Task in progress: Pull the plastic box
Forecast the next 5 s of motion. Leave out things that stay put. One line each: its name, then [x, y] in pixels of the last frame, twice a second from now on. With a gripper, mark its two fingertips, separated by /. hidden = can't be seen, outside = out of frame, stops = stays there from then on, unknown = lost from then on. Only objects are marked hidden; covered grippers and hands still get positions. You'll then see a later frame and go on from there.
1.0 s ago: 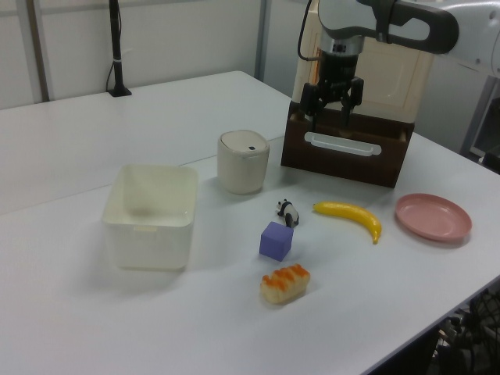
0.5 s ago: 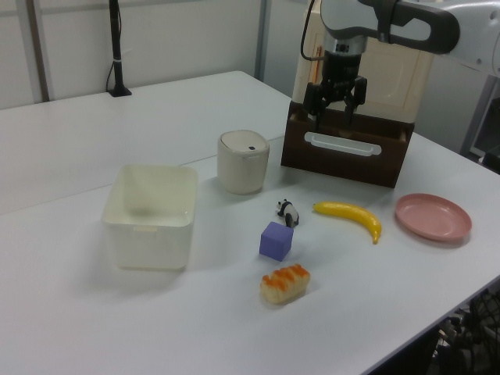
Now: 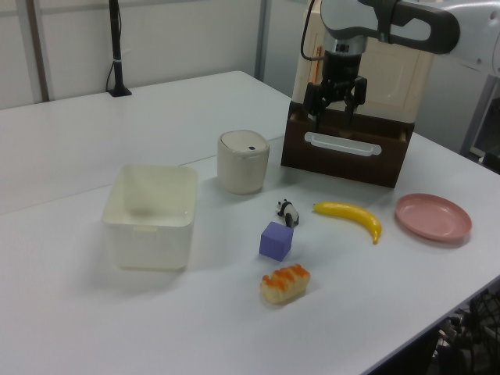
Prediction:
translucent white plastic box: [152, 216] [152, 216] [152, 216] [152, 216] [152, 216] [152, 216] [152, 216] [152, 216] [152, 216] [152, 216] [162, 217]
gripper: [346, 124]/[315, 130] [346, 124]/[316, 129] [347, 123]/[316, 128] [347, 123]/[316, 128] [347, 123]/[316, 128] [342, 129]/[312, 136] [313, 155]/[285, 165] [260, 158]/[236, 172] [216, 164]/[200, 184] [195, 173]/[180, 194] [192, 195]/[182, 218]

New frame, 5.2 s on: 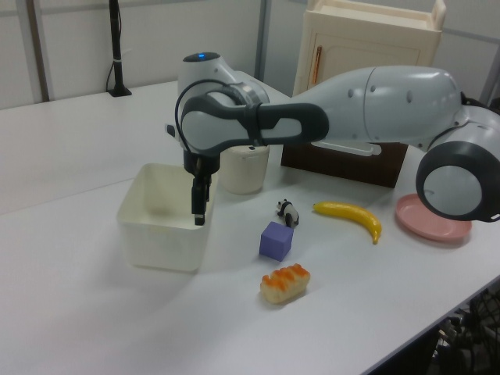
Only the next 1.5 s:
gripper: [204, 202]/[199, 224] [216, 198]/[212, 219] [224, 169]/[212, 190] [264, 135]/[236, 147]

